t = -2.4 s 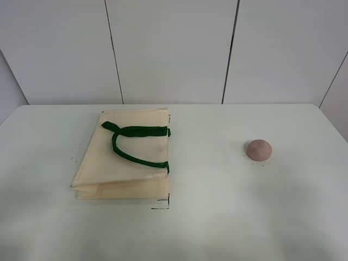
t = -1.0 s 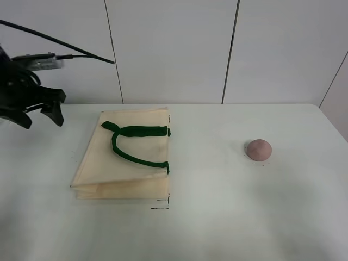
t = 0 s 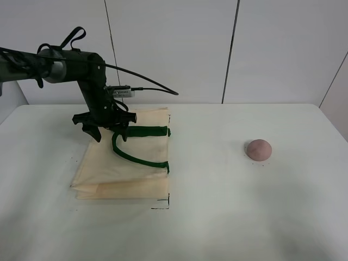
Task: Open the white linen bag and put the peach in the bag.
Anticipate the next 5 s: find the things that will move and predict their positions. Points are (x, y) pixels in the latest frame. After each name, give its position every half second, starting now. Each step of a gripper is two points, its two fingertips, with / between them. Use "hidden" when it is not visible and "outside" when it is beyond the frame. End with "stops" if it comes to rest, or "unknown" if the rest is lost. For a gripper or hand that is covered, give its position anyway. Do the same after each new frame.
white linen bag with green handles: (126, 154) (126, 154) (126, 154) (126, 145) (132, 130) (141, 132) (139, 131) (138, 131) stops
pink peach: (259, 150) (259, 150) (259, 150) (259, 150) (259, 150) (259, 150) (259, 150) (259, 150) (254, 125) (247, 96) (207, 106)
left gripper: (99, 142)/(125, 141) (110, 148)/(123, 148) (115, 137)/(120, 137) (110, 86)/(116, 86) (108, 38)/(114, 39) (108, 46)/(115, 47) (105, 41)/(112, 42) (104, 40)/(111, 41) (102, 36)/(109, 37) (100, 32)/(107, 32) (100, 32)/(107, 32)
right gripper: outside outside outside outside outside (330, 165)/(347, 163) (277, 142)/(308, 138) (248, 148)/(280, 144) (242, 119)/(262, 126) (237, 81)/(244, 101) (194, 98)/(211, 108)

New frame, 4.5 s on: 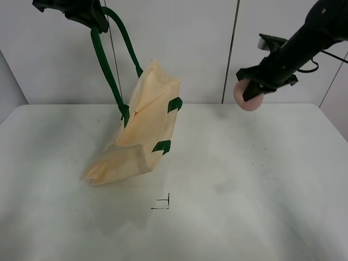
white linen bag with green handles: (137, 129) (137, 129) (136, 129) (141, 131) (141, 130) (141, 130) (141, 130) (141, 130) (141, 131) (143, 139) (145, 148)
pink peach: (249, 95) (208, 105) (168, 116) (136, 142) (130, 141) (130, 141) (130, 141) (130, 141) (130, 141) hidden hidden
left gripper: (100, 32)/(107, 32) (100, 32)/(107, 32) (100, 32)/(107, 32) (100, 32)/(107, 32) (100, 32)/(107, 32) (100, 32)/(107, 32) (100, 32)/(107, 32) (100, 32)/(107, 32) (101, 34)/(108, 35) (116, 66)/(123, 67) (132, 99)/(138, 100)
right gripper: (239, 80)/(246, 101) (196, 98)/(212, 108) (153, 115)/(179, 116) (155, 119)/(186, 113) (211, 105)/(243, 98) (241, 98)/(275, 94) (277, 119)/(311, 114) (306, 160)/(337, 148) outside outside outside

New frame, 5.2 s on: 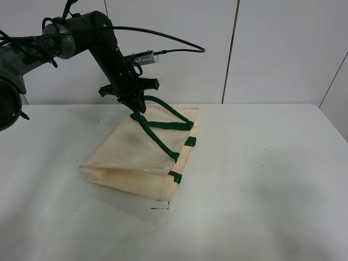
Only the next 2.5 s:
left gripper: (138, 111)/(144, 113) (111, 112)/(135, 113) (65, 108)/(90, 107) outside outside outside

